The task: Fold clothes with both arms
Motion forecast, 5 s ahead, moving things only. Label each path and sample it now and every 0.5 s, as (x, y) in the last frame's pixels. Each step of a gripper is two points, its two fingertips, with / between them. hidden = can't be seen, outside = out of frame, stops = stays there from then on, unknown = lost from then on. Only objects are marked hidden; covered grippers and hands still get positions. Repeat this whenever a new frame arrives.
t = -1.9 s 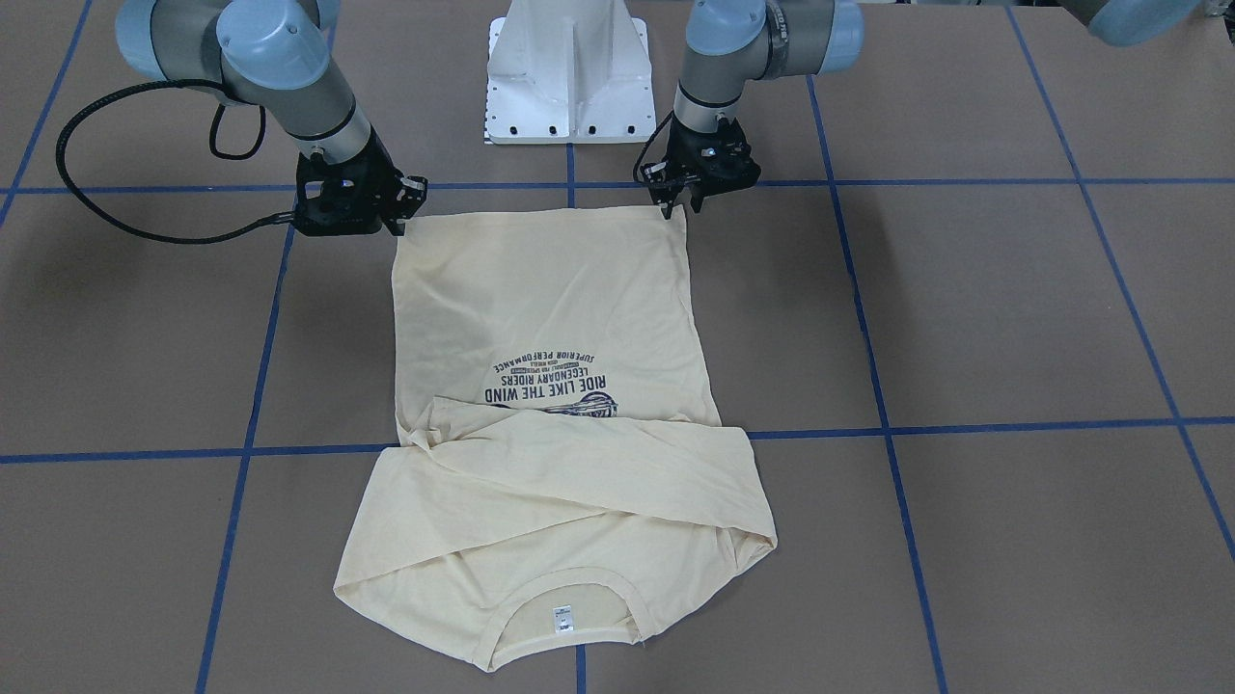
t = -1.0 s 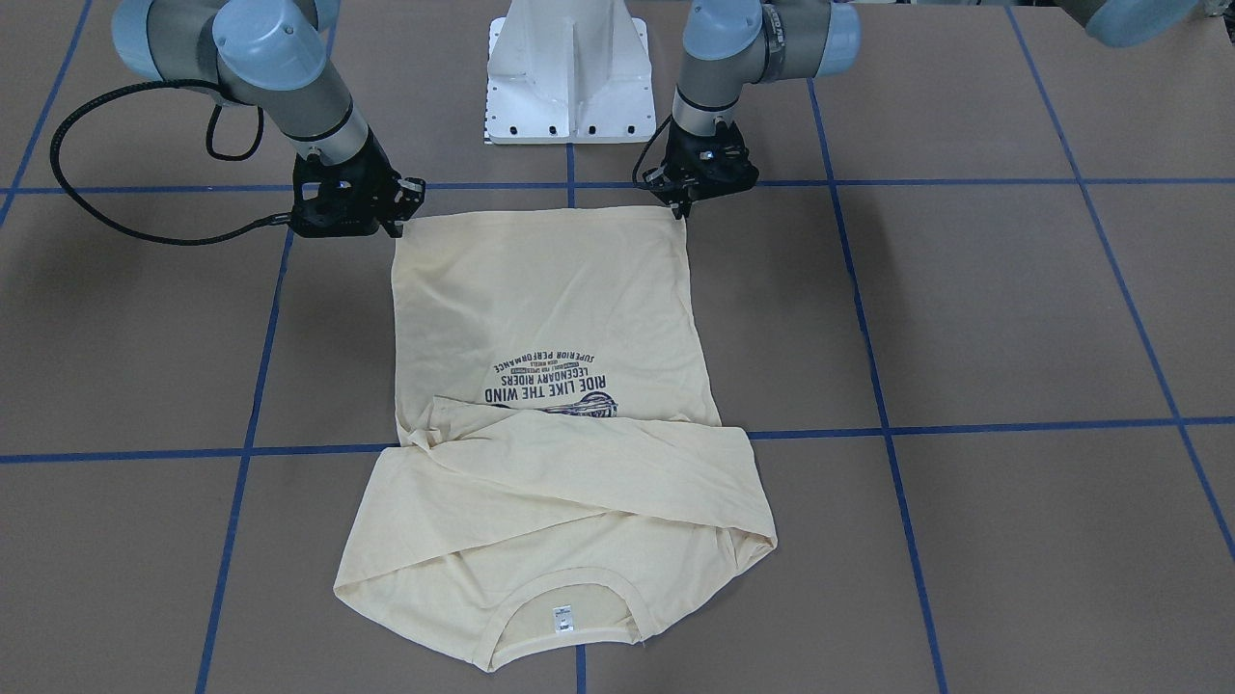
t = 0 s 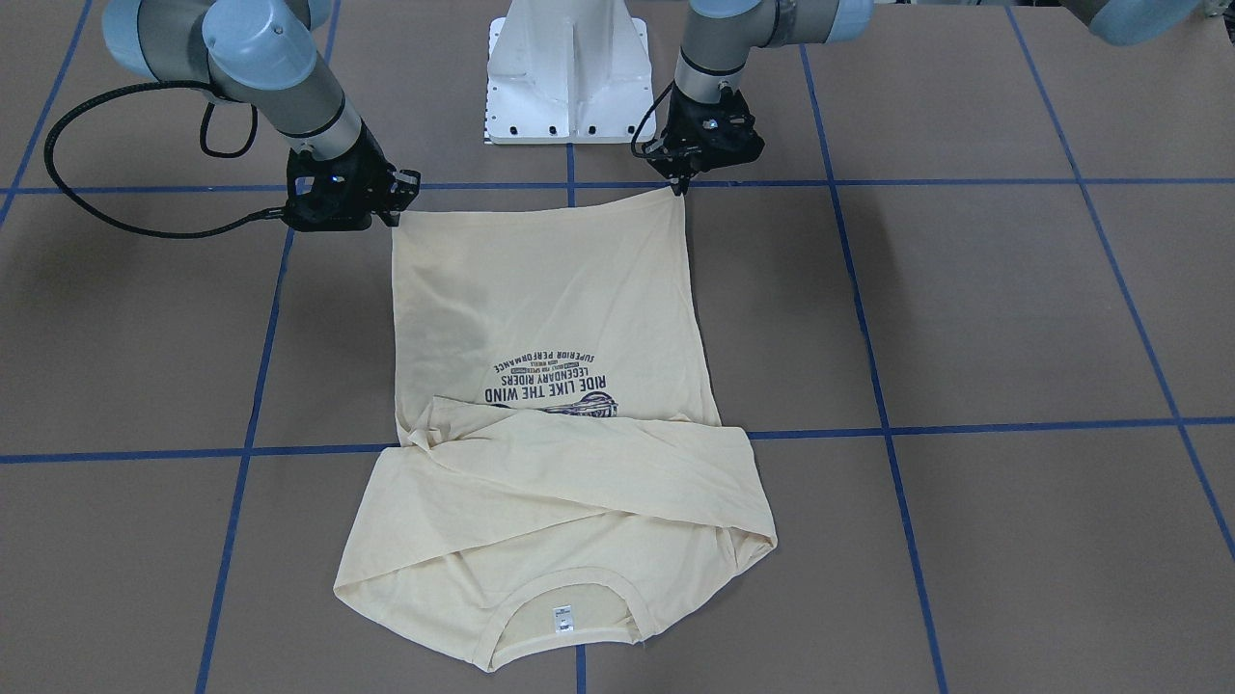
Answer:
cream T-shirt: (554, 438) (546, 400) (538, 363) (535, 348) (534, 360) (533, 381) (533, 402) (534, 407) stops
robot's left gripper: (679, 192)/(678, 193) (660, 154)/(659, 154) (648, 112)/(647, 112) (653, 119)/(652, 119) (685, 159)/(684, 159) (715, 193)/(714, 193) (710, 271)/(709, 271) (738, 309)/(737, 309) (724, 346)/(723, 346) (695, 405)/(694, 405) (706, 430)/(705, 430)
robot's right gripper: (394, 223)/(394, 223) (390, 161)/(390, 161) (396, 126)/(396, 126) (370, 165)/(370, 165) (337, 196)/(336, 196) (316, 240)/(316, 240) (317, 282)/(316, 282) (311, 321)/(310, 321) (315, 353)/(314, 353) (348, 415)/(347, 415) (342, 437)/(341, 437)

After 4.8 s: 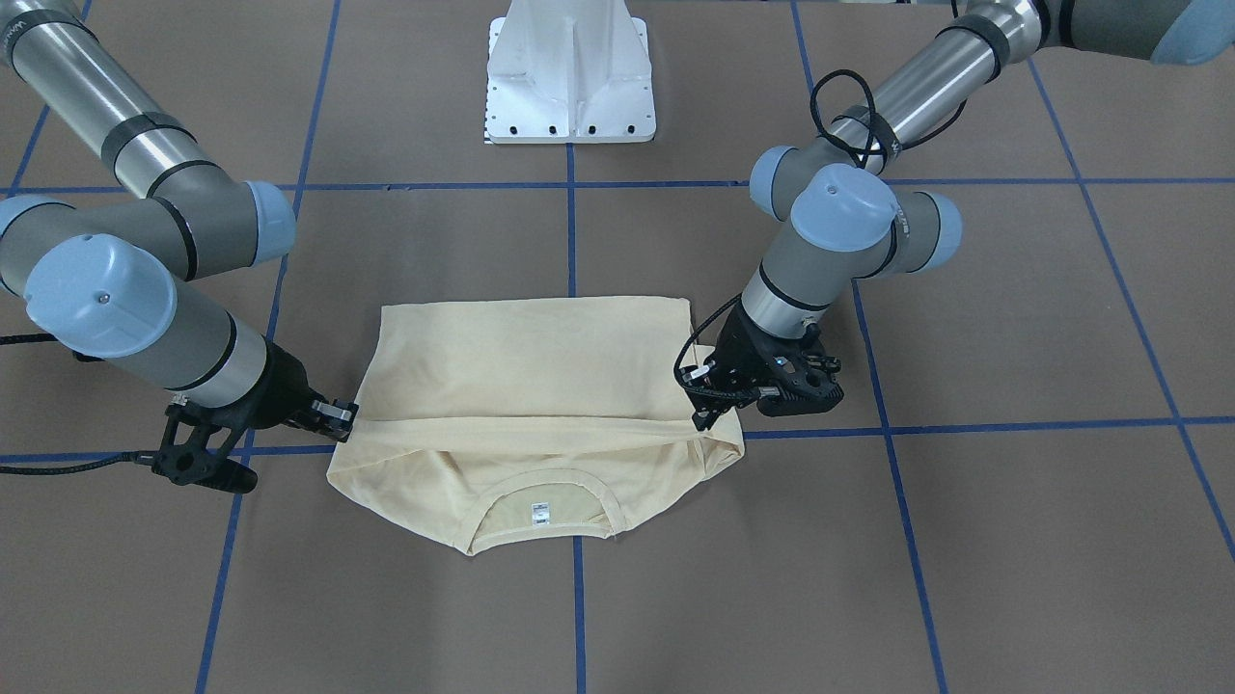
robot's left gripper: (700, 424)/(699, 424) (723, 440)/(722, 441) (728, 445)/(727, 445) (726, 445)/(725, 445) (724, 445)/(723, 445) (719, 442)/(718, 442) (724, 439)/(706, 441) (754, 423)/(695, 428) (758, 405)/(693, 409) stops
robot's right gripper: (345, 434)/(345, 434) (325, 446)/(325, 446) (314, 454)/(314, 454) (329, 465)/(329, 465) (338, 465)/(338, 465) (344, 462)/(344, 462) (346, 458)/(346, 458) (367, 460)/(320, 453) (389, 394)/(323, 383) (416, 347)/(356, 333) (423, 333)/(364, 318)

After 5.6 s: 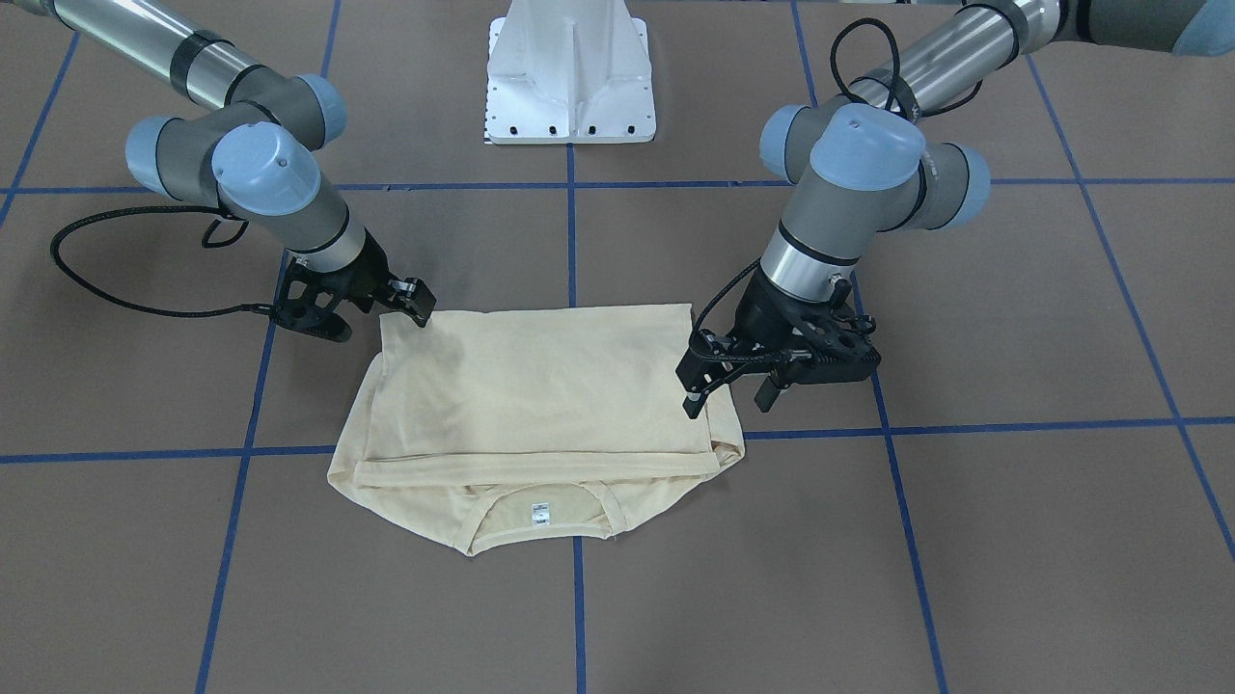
cream T-shirt: (536, 416) (536, 416) (536, 416) (529, 412) (498, 392) (474, 339) (454, 290) (446, 274) (438, 258) stops
robot's left gripper: (757, 407)/(691, 412) (757, 409)/(691, 414) (755, 409)/(689, 413) (752, 409)/(685, 412) (751, 409)/(684, 413) (754, 411)/(688, 414) (758, 412)/(692, 416) (750, 408)/(684, 412) (729, 384)/(662, 384) (682, 310)/(621, 307) (652, 231)/(596, 233)
robot's right gripper: (423, 322)/(369, 309) (414, 318)/(385, 311) (398, 316)/(393, 314) (385, 313)/(384, 313) (359, 278)/(358, 278) (391, 180)/(390, 180) (397, 119)/(396, 119) (380, 95)/(379, 95) (398, 121)/(369, 108) (410, 165)/(350, 147) (369, 199)/(302, 192)

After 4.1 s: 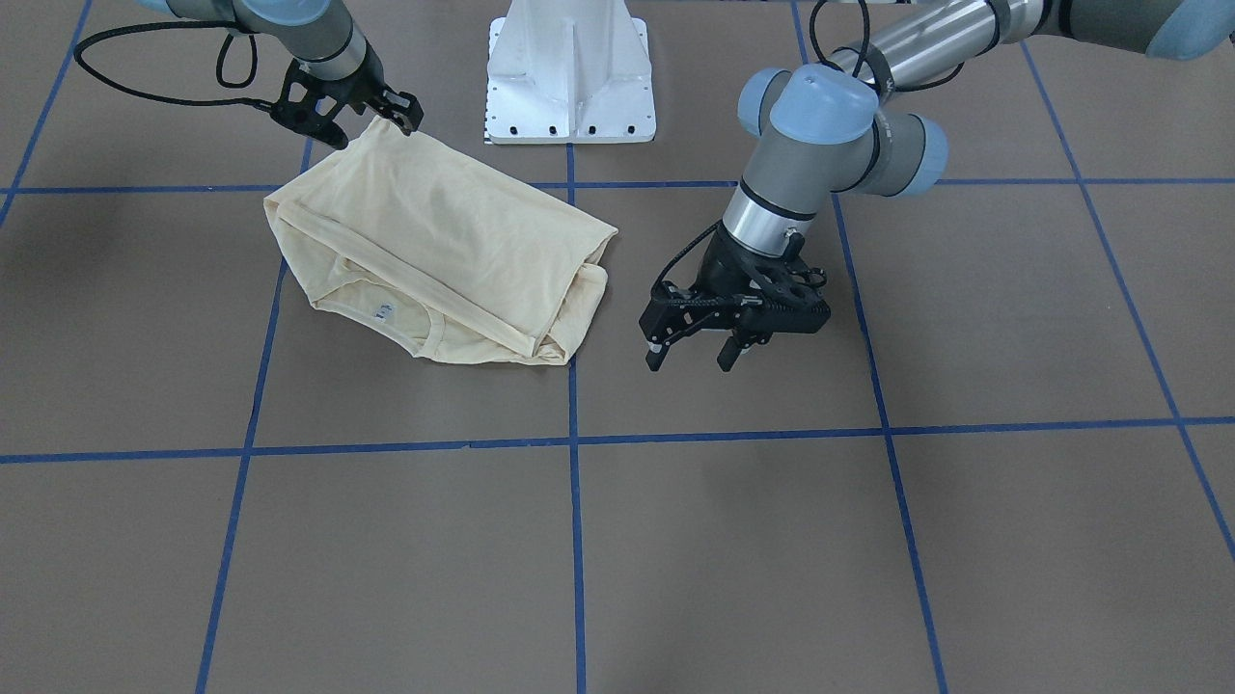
robot's left gripper: (719, 367)/(654, 366) (670, 287)/(612, 285) (646, 220)/(592, 223) (640, 229)/(593, 234) (624, 235)/(588, 239) (621, 236)/(587, 240) (625, 237)/(591, 241) (623, 234)/(588, 239) (619, 231)/(585, 235) (615, 231)/(586, 234) (599, 231)/(596, 232)
robot's right gripper: (408, 132)/(366, 114) (401, 175)/(339, 160) (362, 207)/(294, 201) (368, 223)/(298, 218) (368, 225)/(299, 220) (367, 227)/(298, 221) (367, 230)/(297, 223) stops

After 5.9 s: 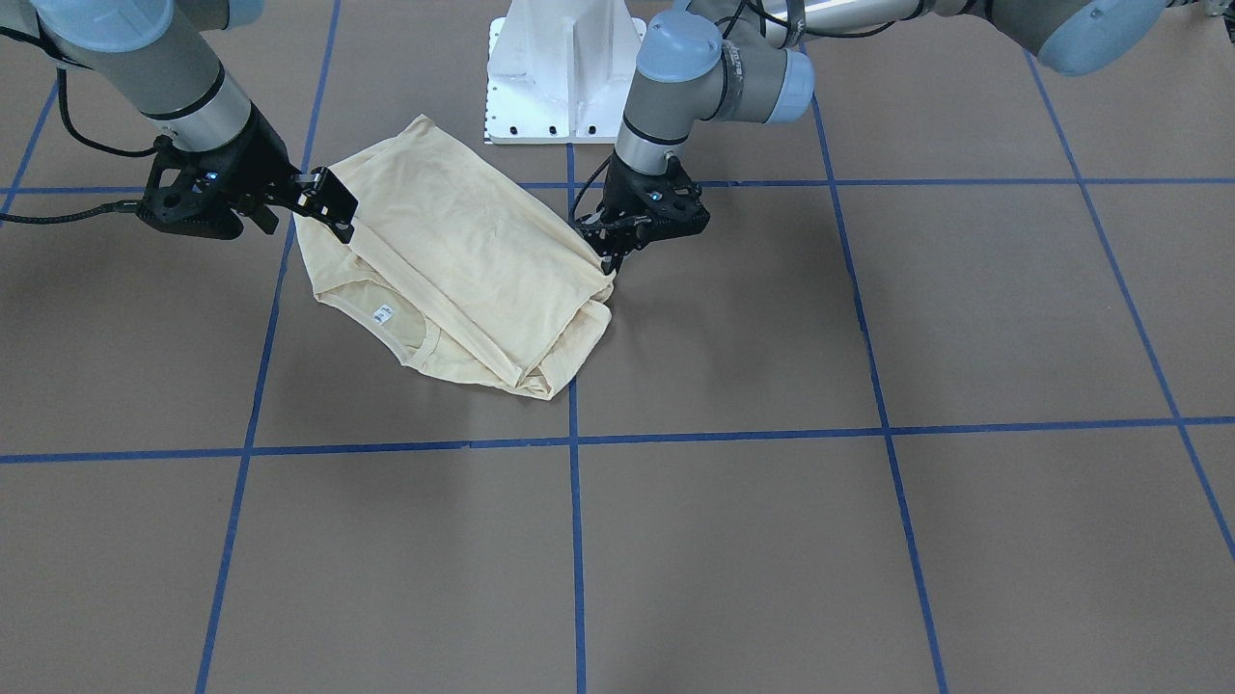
cream T-shirt: (450, 268) (473, 298) (496, 327) (513, 352) (524, 372) stops
robot's left gripper: (609, 287)/(608, 288) (628, 349)/(626, 350) (643, 417)/(641, 417) (629, 461)/(627, 462) (637, 488)/(635, 488) (642, 489)/(625, 492) (676, 466)/(608, 475) (761, 396)/(696, 396) (814, 346)/(751, 343) (822, 328)/(759, 325) (818, 326)/(755, 322)
robot's right gripper: (346, 238)/(277, 230) (343, 240)/(273, 231) (341, 243)/(271, 234) (340, 247)/(270, 237) (340, 248)/(271, 238) (345, 248)/(276, 239) (387, 258)/(316, 251) (435, 264)/(364, 261) (475, 251)/(406, 253) (489, 241)/(423, 243) (496, 254)/(433, 255)

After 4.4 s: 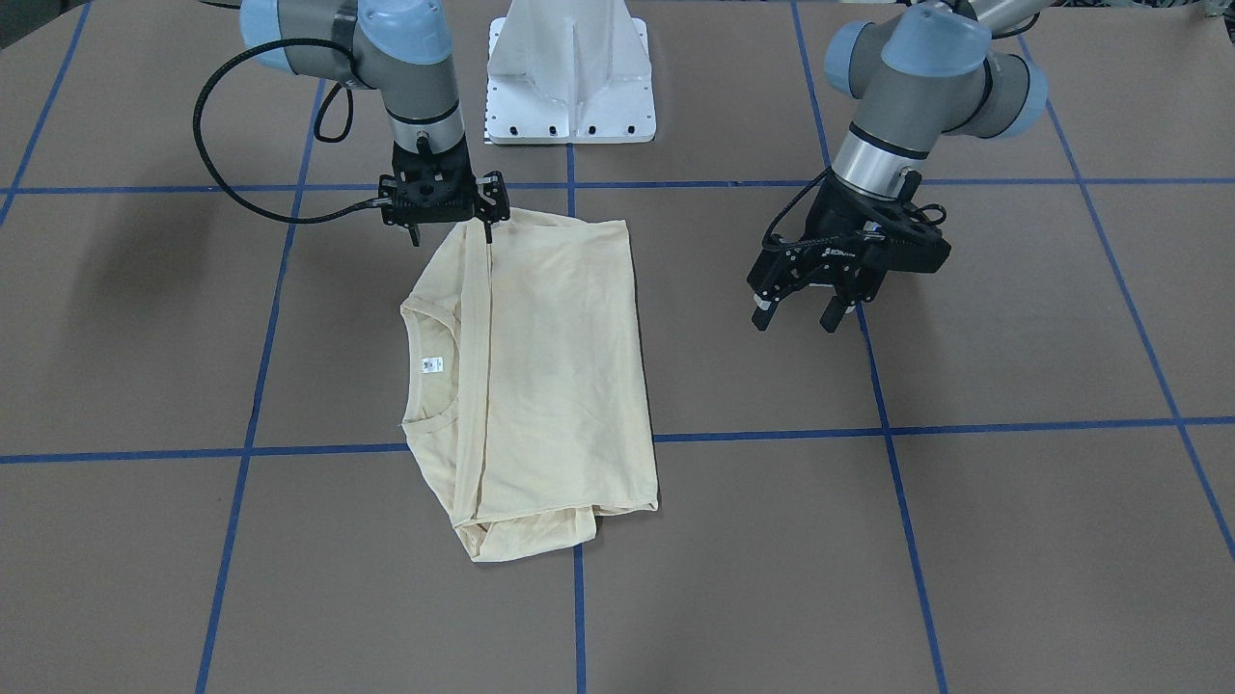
robot's left gripper: (823, 330)/(760, 327) (819, 326)/(756, 322) (815, 325)/(752, 321) (814, 327)/(751, 324) (813, 327)/(751, 324) (805, 328)/(742, 325) (798, 327)/(736, 324) (794, 325)/(732, 322) (782, 322)/(720, 318) stops
robot's right gripper: (487, 241)/(421, 244) (497, 253)/(434, 255) (488, 251)/(426, 252) (491, 250)/(428, 250) (494, 241)/(433, 243) (491, 236)/(429, 239) (482, 238)/(420, 239) (460, 249)/(397, 250) (437, 246)/(372, 249) (479, 240)/(415, 255) (489, 239)/(435, 257)

